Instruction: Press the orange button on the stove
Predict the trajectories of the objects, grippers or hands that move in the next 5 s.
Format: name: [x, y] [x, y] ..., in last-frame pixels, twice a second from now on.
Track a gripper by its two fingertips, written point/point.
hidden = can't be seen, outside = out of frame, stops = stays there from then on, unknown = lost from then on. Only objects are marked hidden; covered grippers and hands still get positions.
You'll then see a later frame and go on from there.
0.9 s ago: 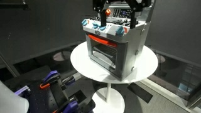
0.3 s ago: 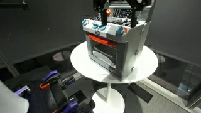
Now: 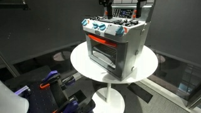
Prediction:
black robot gripper: [110, 19]/[138, 18] [121, 10]/[146, 6] [129, 9]/[151, 5] [132, 11]/[152, 8] [134, 13]/[153, 10] [133, 13]/[152, 10] [133, 13]/[151, 10] [133, 14]/[152, 11] [134, 14]/[151, 11] stops

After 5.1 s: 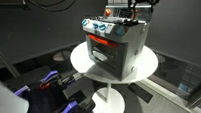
black robot gripper: [135, 15]/[152, 13] [135, 13]/[152, 11] [135, 11]/[152, 8] [135, 11]/[152, 8] [135, 11]/[152, 8] [135, 12]/[153, 9] [135, 12]/[153, 9] [135, 13]/[153, 9] [135, 13]/[153, 10] [130, 10]/[148, 8] [122, 6]/[141, 6]

